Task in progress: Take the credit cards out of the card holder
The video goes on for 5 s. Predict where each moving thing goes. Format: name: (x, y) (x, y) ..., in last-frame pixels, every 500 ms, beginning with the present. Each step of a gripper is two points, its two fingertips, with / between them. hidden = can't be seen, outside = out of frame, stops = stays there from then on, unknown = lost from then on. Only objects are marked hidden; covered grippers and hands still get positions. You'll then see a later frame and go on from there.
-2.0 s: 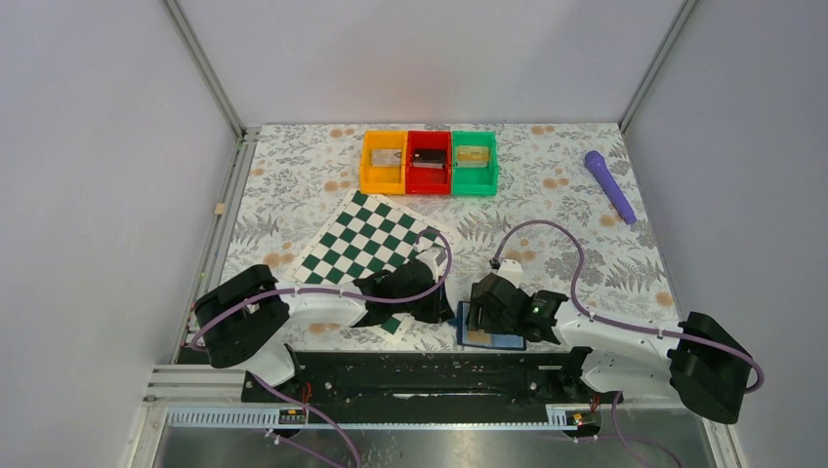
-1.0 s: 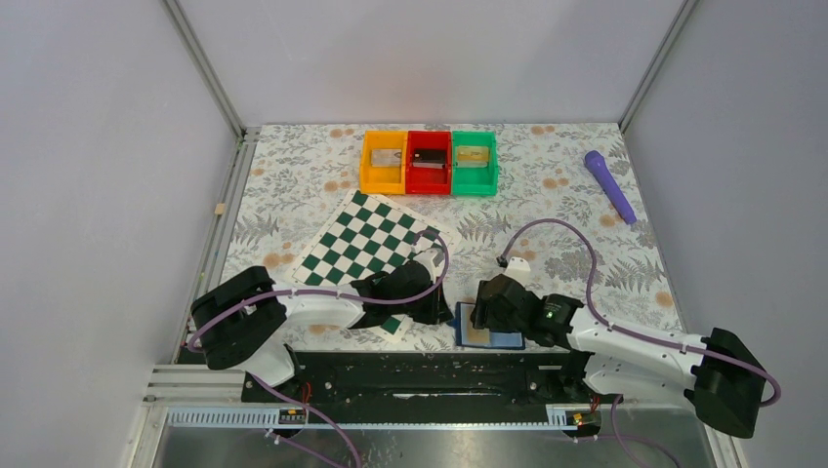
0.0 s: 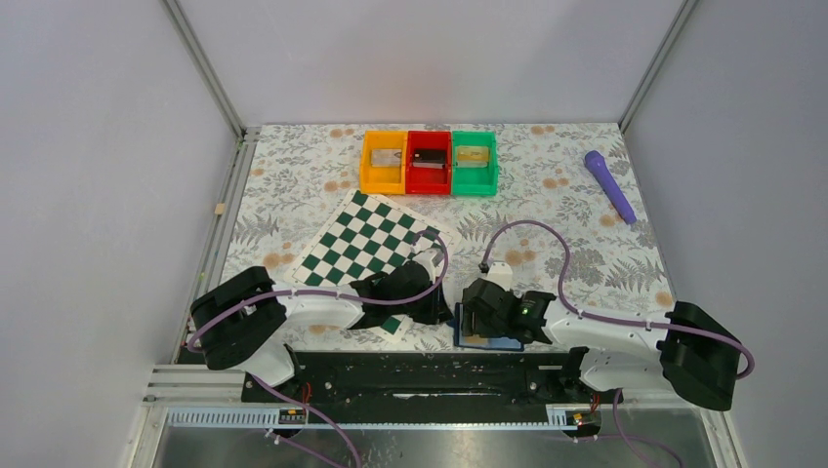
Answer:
robot's right gripper: (462, 327)/(487, 326) (467, 326)/(489, 325) (478, 320)/(494, 320) (468, 325)/(493, 324) (466, 327)/(491, 326) (461, 330)/(487, 327) (461, 328)/(487, 325) (465, 327)/(489, 325) stops

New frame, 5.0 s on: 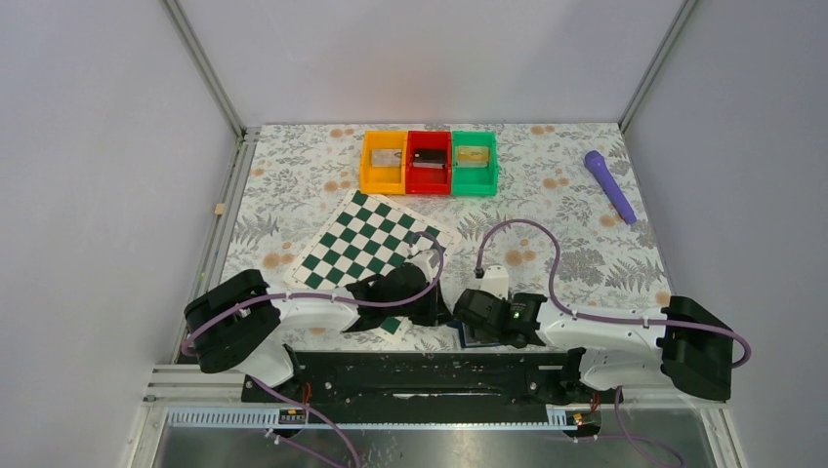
blue card holder: (492, 323) (492, 320) (489, 319) (488, 317) (487, 315) (485, 315) (483, 314) stops
robot's left gripper: (451, 319)/(452, 319) (451, 318)/(453, 319) (447, 321)/(449, 321) (449, 304)/(452, 305) (467, 295)/(472, 296) (478, 313)/(484, 313) (482, 314)/(489, 314) (481, 314)/(488, 314) (481, 314)/(488, 314) (482, 315)/(485, 315) (480, 315)/(480, 315)
robot's right gripper: (470, 331)/(492, 329) (476, 326)/(499, 324) (493, 317)/(516, 317) (504, 315)/(526, 317) (508, 312)/(511, 313) stops

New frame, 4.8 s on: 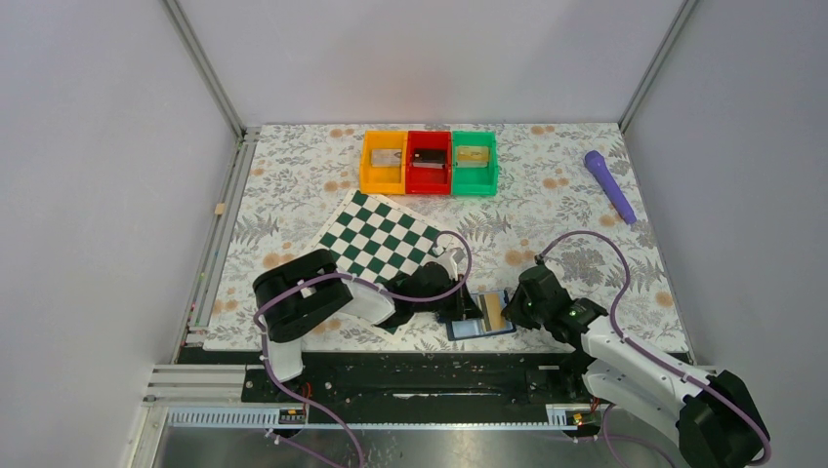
gold credit card: (490, 312) (483, 310) (473, 310) (464, 309) (459, 308) (461, 294) (460, 287) (458, 283) (456, 281) (453, 287) (454, 278)
robot's left gripper: (483, 316)/(483, 316) (473, 314)/(473, 314) (462, 314)/(462, 314) (453, 314)/(453, 314) (449, 313)/(449, 313) (453, 297)/(453, 297) (452, 293)/(452, 293) (452, 287)/(452, 287) (451, 287)/(451, 287) (446, 290)/(446, 288) (409, 262)/(415, 258)
robot's right gripper: (503, 314)/(505, 315) (501, 312)/(503, 313) (500, 310)/(502, 311) (502, 308)/(504, 309) (505, 288)/(512, 290) (482, 280)/(495, 268) (466, 301)/(476, 278) (463, 310)/(469, 287) (463, 303)/(468, 287) (462, 293)/(462, 293) (462, 285)/(462, 285)

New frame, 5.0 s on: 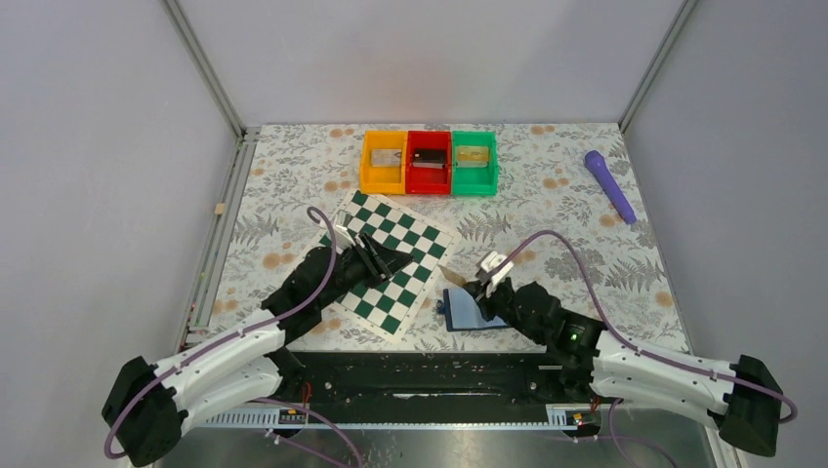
gold credit card: (454, 277) (485, 228) (486, 187) (477, 161) (474, 149) (473, 152) (471, 148) (471, 149) stops
robot's left gripper: (406, 261)/(413, 257) (381, 253)/(403, 257) (342, 255)/(377, 268) (333, 255)/(369, 268) stops
robot's right gripper: (465, 283)/(465, 283) (493, 234)/(493, 234) (497, 174)/(497, 174) (485, 155)/(485, 155) (480, 145)/(480, 145) (477, 151)/(477, 151) (475, 144)/(476, 144) (474, 141)/(476, 143) (475, 131)/(481, 136) (491, 116)/(500, 123) (502, 146)/(531, 159)

